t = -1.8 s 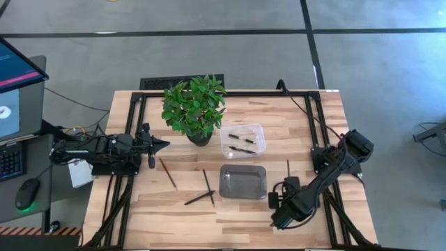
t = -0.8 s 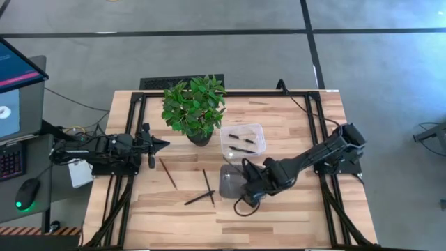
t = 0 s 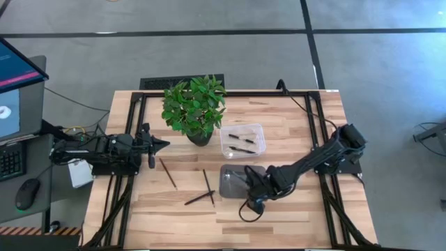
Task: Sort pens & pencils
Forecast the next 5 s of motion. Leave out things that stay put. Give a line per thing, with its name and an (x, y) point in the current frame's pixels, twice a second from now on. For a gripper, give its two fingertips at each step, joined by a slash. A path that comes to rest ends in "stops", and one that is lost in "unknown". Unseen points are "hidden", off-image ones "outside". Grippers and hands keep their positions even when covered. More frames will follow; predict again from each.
robot's left gripper: (169, 143)/(169, 143) (169, 143)/(169, 143) (169, 143)/(169, 143) (169, 143)/(169, 143) (170, 143)/(170, 143) (170, 143)/(170, 143) (170, 143)/(170, 143) (170, 143)/(170, 143) (170, 143)/(170, 143) (171, 148)/(171, 148) (169, 159)/(169, 159)
robot's right gripper: (259, 192)/(260, 191) (257, 191)/(258, 189) (257, 191)/(259, 189) (256, 194)/(257, 192) (252, 195)/(255, 191) (241, 187)/(246, 178) (222, 191)/(225, 181) (211, 180)/(215, 171) (210, 178)/(211, 168) (215, 170)/(216, 161) (238, 149)/(241, 140)

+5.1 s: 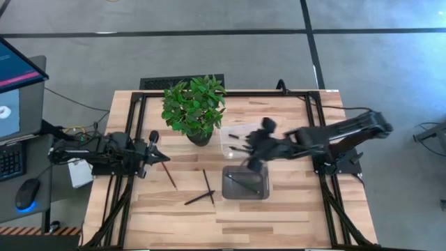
robot's left gripper: (170, 159)/(170, 159) (170, 158)/(170, 158) (170, 158)/(168, 161) (172, 154)/(169, 163) (174, 163)/(172, 172) (176, 181)/(176, 191) (187, 198)/(186, 208) (190, 198)/(190, 208) (197, 191)/(199, 200) (202, 191)/(203, 200) (203, 194)/(204, 201)
robot's right gripper: (243, 146)/(246, 137) (264, 141)/(268, 135) (263, 142)/(267, 135) (263, 142)/(267, 136) (263, 142)/(267, 136) (264, 142)/(268, 136) (265, 144)/(269, 138) stops

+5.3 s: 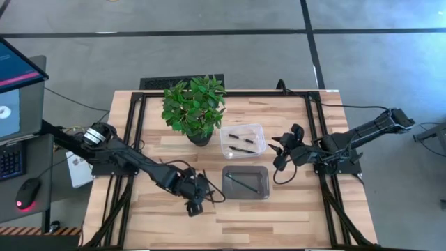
black pen: (199, 197) (199, 197) (199, 197) (199, 197) (199, 196) (199, 191) (200, 182) (216, 162) (227, 160) stops
robot's left gripper: (202, 193)/(204, 200) (203, 196)/(204, 202) (204, 192)/(206, 199) (204, 194)/(206, 200) (204, 195)/(205, 198) (204, 194)/(204, 196) (206, 178)/(206, 179) (220, 154)/(221, 155) (228, 159)/(229, 161) stops
robot's right gripper: (268, 145)/(272, 138) (268, 145)/(272, 138) (268, 146)/(272, 139) (268, 146)/(272, 139) (268, 146)/(272, 139) (268, 146)/(272, 139) (268, 145)/(271, 139) (261, 143)/(264, 137) (247, 157)/(248, 147) (232, 162)/(233, 151) (221, 171)/(222, 160)

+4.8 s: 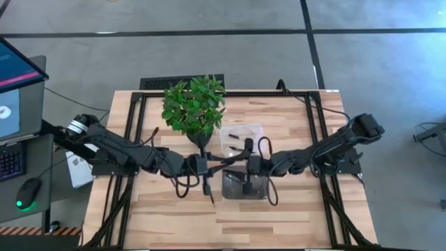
black pen: (229, 162) (229, 165) (229, 166) (230, 164) (236, 145) (247, 139) (248, 140) (247, 143) stops
robot's left gripper: (231, 159)/(231, 161) (231, 161)/(231, 163) (231, 161)/(231, 163) (230, 162)/(231, 168) (202, 162)/(203, 168) (186, 163)/(187, 169) (182, 161)/(183, 167) (182, 161)/(183, 167) (182, 161)/(183, 167) (182, 160)/(183, 166) (179, 158)/(180, 163)
robot's right gripper: (223, 170)/(223, 159) (222, 169)/(222, 161) (222, 166)/(222, 163) (222, 167)/(222, 164) (234, 153)/(235, 150) (248, 136)/(249, 133) (253, 144)/(253, 142) (252, 148)/(253, 146) (251, 149)/(251, 144) (242, 149)/(243, 142) (243, 139)/(244, 131)

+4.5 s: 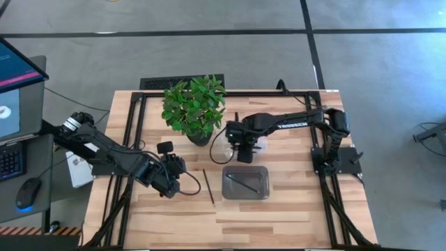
robot's left gripper: (182, 160)/(183, 166) (179, 158)/(180, 163) (169, 163)/(170, 168) (168, 166)/(168, 171) (167, 165)/(166, 173) (165, 168)/(162, 176) (174, 179)/(171, 187) (168, 171)/(165, 179) (168, 174)/(166, 181) (169, 178)/(167, 183) (181, 178)/(179, 183)
robot's right gripper: (242, 149)/(243, 142) (243, 139)/(244, 131) (263, 144)/(264, 136) (256, 148)/(258, 141) stops

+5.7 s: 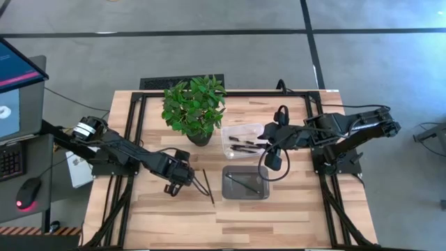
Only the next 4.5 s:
robot's left gripper: (186, 172)/(185, 177) (189, 172)/(187, 176) (188, 171)/(186, 176) (187, 172)/(186, 175) (187, 173)/(187, 174) (188, 173)/(188, 173) (191, 174)/(191, 174) (194, 176)/(194, 176) (211, 179)/(211, 179) (230, 180)/(230, 180)
robot's right gripper: (256, 145)/(258, 138) (256, 145)/(258, 138) (257, 145)/(259, 138) (258, 145)/(259, 138) (258, 145)/(259, 138) (258, 145)/(259, 138) (258, 145)/(259, 138) (258, 145)/(260, 138) (261, 146)/(263, 138) (271, 147)/(272, 139)

